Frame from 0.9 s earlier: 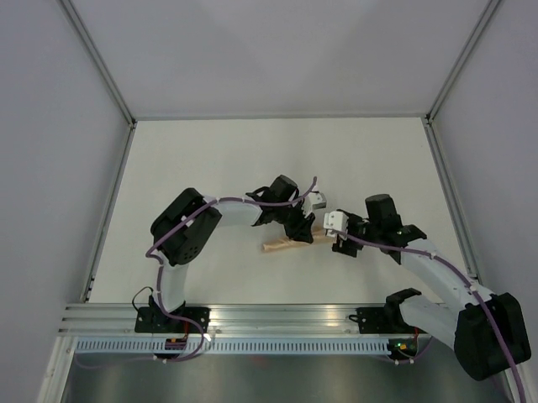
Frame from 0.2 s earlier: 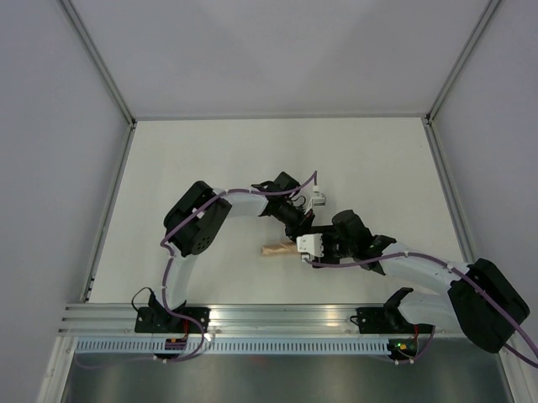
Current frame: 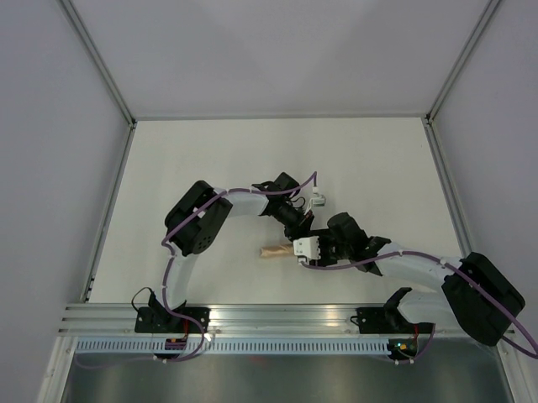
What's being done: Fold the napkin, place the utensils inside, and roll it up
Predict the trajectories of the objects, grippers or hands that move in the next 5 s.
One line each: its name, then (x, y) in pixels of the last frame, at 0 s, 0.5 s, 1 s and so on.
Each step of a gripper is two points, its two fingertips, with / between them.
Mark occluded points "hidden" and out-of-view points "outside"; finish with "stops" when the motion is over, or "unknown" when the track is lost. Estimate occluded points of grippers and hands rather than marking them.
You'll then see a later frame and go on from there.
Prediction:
rolled beige napkin: (306, 246) (304, 245) (303, 243) (303, 243) (303, 243) (303, 243) (306, 242) (310, 235) (315, 228) (304, 210) (299, 206)
robot's left gripper: (310, 250)/(311, 252) (305, 243)/(307, 247) (268, 210)/(277, 215) (257, 198)/(269, 207) (286, 227)/(295, 243) (301, 231)/(307, 249) (308, 239)/(310, 245) (314, 238)/(315, 243) (315, 226)/(318, 230) (300, 207)/(304, 209) (297, 206)/(301, 206)
robot's right gripper: (315, 254)/(313, 237) (312, 248)/(311, 243) (310, 246)/(309, 241) (310, 245)/(309, 240) (310, 244)/(309, 240) (310, 244)/(309, 240) (312, 244)/(311, 241) (319, 241)/(318, 232) (350, 191)/(356, 183) (363, 176)/(372, 167) (362, 181)/(371, 172)

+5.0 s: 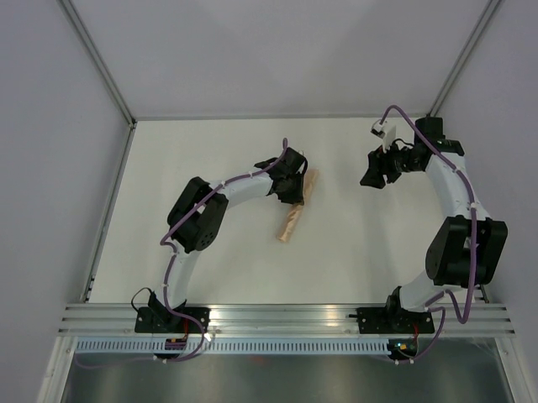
robot's left gripper: (297, 206)/(301, 206) (298, 206)/(302, 206) (298, 208)/(304, 208) (299, 210)/(307, 210) (300, 211)/(308, 211) (301, 211)/(309, 211) (301, 211)/(311, 212) (294, 211)/(317, 212) (287, 213)/(312, 213) (285, 185)/(311, 184) (257, 156)/(285, 155)
robot's right gripper: (361, 182)/(370, 173) (335, 200)/(342, 194) (331, 197)/(333, 197) (321, 194)/(321, 194) (313, 186)/(313, 186) (311, 184)/(311, 184) (310, 184)/(310, 184) (310, 184)/(310, 184) (310, 184)/(310, 184) (313, 177)/(322, 175) (363, 129)/(384, 126)

